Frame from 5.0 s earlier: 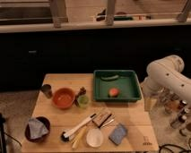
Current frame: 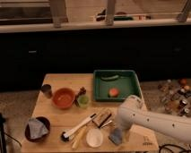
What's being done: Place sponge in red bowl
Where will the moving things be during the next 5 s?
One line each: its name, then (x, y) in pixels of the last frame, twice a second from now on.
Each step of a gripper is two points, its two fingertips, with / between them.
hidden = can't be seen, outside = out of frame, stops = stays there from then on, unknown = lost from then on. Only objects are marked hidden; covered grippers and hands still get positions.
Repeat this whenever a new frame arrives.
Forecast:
robot gripper: (113, 126)/(126, 142) (113, 125)/(126, 142) (113, 125)/(126, 142) (113, 125)/(126, 142) (112, 125)/(126, 141) (112, 125)/(126, 141) (112, 125)/(125, 142) (113, 129)/(125, 143) (114, 130)/(123, 142) (114, 131)/(122, 141) (113, 131)/(121, 140)

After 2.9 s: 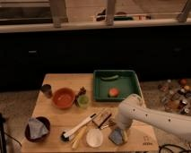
blue sponge: (118, 134) (118, 134) (117, 135) (117, 135) (116, 134) (118, 132) (119, 129) (115, 125) (110, 122) (106, 119) (101, 116)
robot gripper: (112, 124)/(126, 141) (113, 128)/(125, 143) (114, 130)/(124, 142) (114, 131)/(122, 141) (113, 131)/(122, 141) (115, 129)/(123, 138) (115, 127)/(124, 135) (111, 124)/(120, 131) (106, 121)/(115, 128) (102, 117)/(111, 124) (97, 114)/(107, 121)

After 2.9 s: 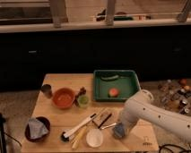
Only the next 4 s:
blue sponge: (120, 129) (116, 126) (111, 123) (107, 120) (102, 117) (98, 114) (93, 110) (89, 107) (84, 104)
robot gripper: (116, 127)/(125, 136) (112, 124)/(121, 132) (107, 121)/(116, 129) (103, 118)/(112, 125) (98, 115)/(108, 121) (94, 112)/(104, 118) (89, 109)/(99, 114) (85, 106)/(95, 110) (80, 102)/(91, 107)

